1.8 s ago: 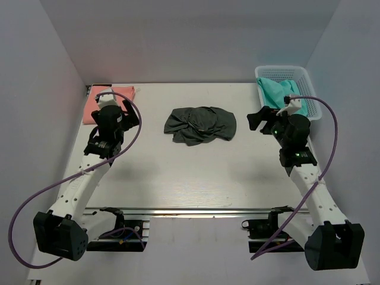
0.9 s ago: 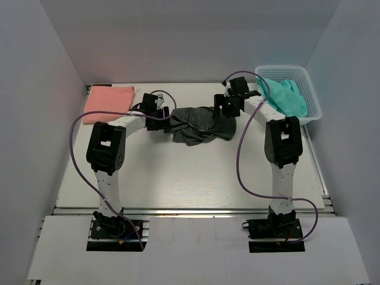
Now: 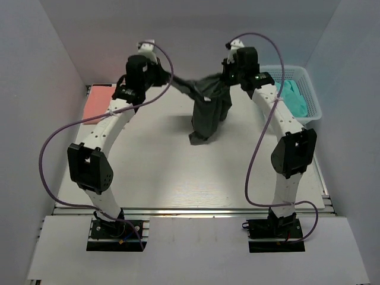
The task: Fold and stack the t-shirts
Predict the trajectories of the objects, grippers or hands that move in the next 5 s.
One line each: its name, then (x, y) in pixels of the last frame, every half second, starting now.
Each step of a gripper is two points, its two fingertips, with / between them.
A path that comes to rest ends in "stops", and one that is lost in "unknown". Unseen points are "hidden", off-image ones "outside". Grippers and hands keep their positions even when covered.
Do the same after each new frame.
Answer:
dark grey t-shirt: (207, 103) (201, 122) (194, 131) (192, 133) (192, 133) (192, 133) (190, 122) (188, 107) (184, 110) (189, 99) (197, 81)
robot's left gripper: (167, 74)/(167, 74) (137, 87)/(137, 87) (132, 140)/(133, 140) (120, 146)/(139, 139) (129, 173)/(146, 167) (139, 163)/(148, 159) (146, 146)/(146, 146) (130, 92)/(130, 92) (84, 69)/(84, 69) (149, 49)/(149, 49) (138, 35)/(138, 35)
robot's right gripper: (222, 79)/(222, 79) (223, 95)/(232, 91) (216, 132)/(230, 129) (228, 138)/(245, 139) (235, 156)/(250, 159) (229, 153)/(232, 154) (230, 135)/(230, 135) (256, 83)/(256, 83) (296, 58)/(296, 58) (248, 42)/(248, 42) (267, 38)/(267, 38)

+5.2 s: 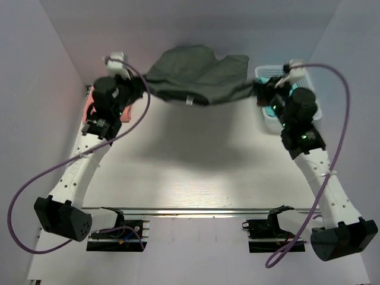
dark grey t-shirt: (199, 76) (192, 136) (195, 137) (197, 137) (196, 143) (195, 146) (195, 145) (194, 135) stops
robot's left gripper: (140, 78)/(140, 78) (126, 153)/(144, 147) (137, 148)/(154, 142) (142, 138)/(158, 133) (159, 104)/(173, 102) (150, 102)/(166, 100) (150, 116)/(166, 114) (150, 103)/(165, 100) (148, 96)/(164, 94) (144, 175)/(161, 169) (157, 188)/(164, 187)
robot's right gripper: (255, 83)/(255, 83) (227, 170)/(241, 171) (219, 132)/(234, 133) (213, 131)/(227, 132) (210, 185)/(223, 181) (209, 135)/(225, 135) (223, 125)/(238, 127) (227, 111)/(242, 114) (224, 102)/(241, 102) (243, 141)/(260, 148) (253, 151)/(271, 159)

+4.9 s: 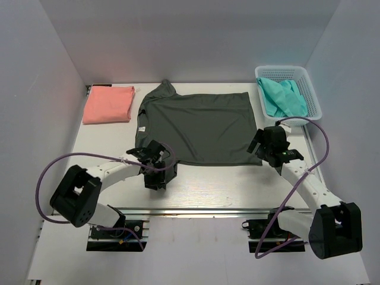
dark grey t-shirt: (194, 132) (194, 132) (195, 130) (196, 128) (198, 126) (198, 126) (198, 125) (198, 121) (198, 116) stops
robot's left gripper: (157, 188)/(165, 187) (160, 181)/(160, 181) (157, 173)/(157, 173) (157, 160)/(157, 160) (159, 134)/(159, 134) (158, 140)/(158, 140) (158, 139)/(158, 139) (158, 120)/(158, 120) (152, 106)/(152, 106) (157, 102)/(157, 102) (152, 91)/(167, 97)
robot's right gripper: (252, 148)/(269, 156) (255, 158)/(272, 166) (256, 164)/(262, 167) (255, 161)/(255, 161) (254, 142)/(254, 142) (256, 160)/(260, 161) (256, 158)/(256, 158) (254, 131)/(254, 131) (255, 120)/(255, 120) (254, 114)/(254, 114) (246, 111)/(256, 113)

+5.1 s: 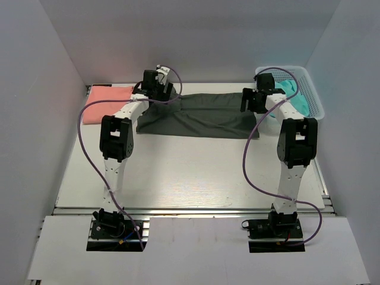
dark grey t-shirt: (198, 113) (198, 113) (198, 113) (197, 114) (194, 129) (193, 148) (193, 148) (193, 148) (193, 148) (193, 147) (194, 144)
robot's left gripper: (150, 92)/(165, 98) (132, 123)/(149, 121) (128, 135)/(141, 130) (138, 130)/(138, 130) (132, 160)/(132, 160) (120, 161)/(137, 152) (138, 113)/(154, 108) (153, 109)/(158, 109) (156, 109)/(156, 109) (155, 102)/(155, 102) (153, 105)/(153, 105)
robot's right gripper: (242, 111)/(257, 112) (234, 122)/(251, 124) (246, 132)/(262, 139) (254, 137)/(254, 137) (258, 160)/(258, 160) (251, 152)/(268, 159) (239, 119)/(255, 125) (236, 114)/(252, 118) (235, 114)/(249, 117) (243, 117)/(243, 117) (247, 112)/(247, 112)

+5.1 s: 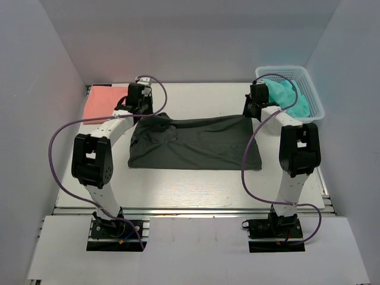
dark grey t-shirt: (194, 144) (195, 148) (195, 151) (195, 151) (196, 153) (197, 156) (198, 157) (198, 157) (198, 147) (194, 143) (192, 140)
robot's left gripper: (152, 110)/(152, 110) (147, 141)/(147, 141) (141, 160)/(154, 157) (146, 142)/(162, 140) (165, 147)/(179, 149) (172, 160)/(185, 163) (164, 152)/(180, 154) (146, 154)/(163, 150) (172, 102)/(186, 101) (184, 95)/(196, 93) (184, 88)/(196, 86)
robot's right gripper: (247, 113)/(247, 113) (251, 119)/(251, 119) (249, 137)/(260, 140) (240, 133)/(257, 137) (227, 136)/(242, 138) (230, 151)/(245, 153) (232, 145)/(249, 147) (231, 147)/(247, 149) (209, 175)/(222, 173) (195, 194)/(202, 187) (187, 182)/(195, 172)

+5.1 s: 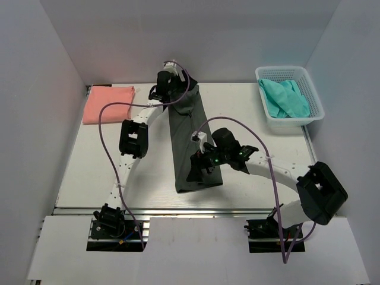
dark grey t-shirt: (192, 140) (192, 140) (192, 140) (192, 140) (192, 139) (190, 128) (189, 121) stops
robot's left gripper: (184, 83)/(196, 82) (172, 67)/(188, 70) (175, 182)/(191, 184) (179, 189)/(188, 189) (185, 185)/(185, 185) (184, 149)/(184, 149) (177, 128)/(177, 128) (178, 123)/(178, 123) (158, 108)/(174, 104) (163, 148)/(179, 146) (171, 151)/(177, 150)
robot's right gripper: (186, 179)/(194, 169) (205, 162)/(221, 158) (212, 182)/(226, 179) (211, 183)/(220, 180) (216, 180)/(216, 180) (208, 142)/(208, 142) (201, 119)/(201, 119) (200, 116)/(201, 116) (193, 106)/(207, 104) (206, 140)/(219, 139) (207, 145)/(214, 146)

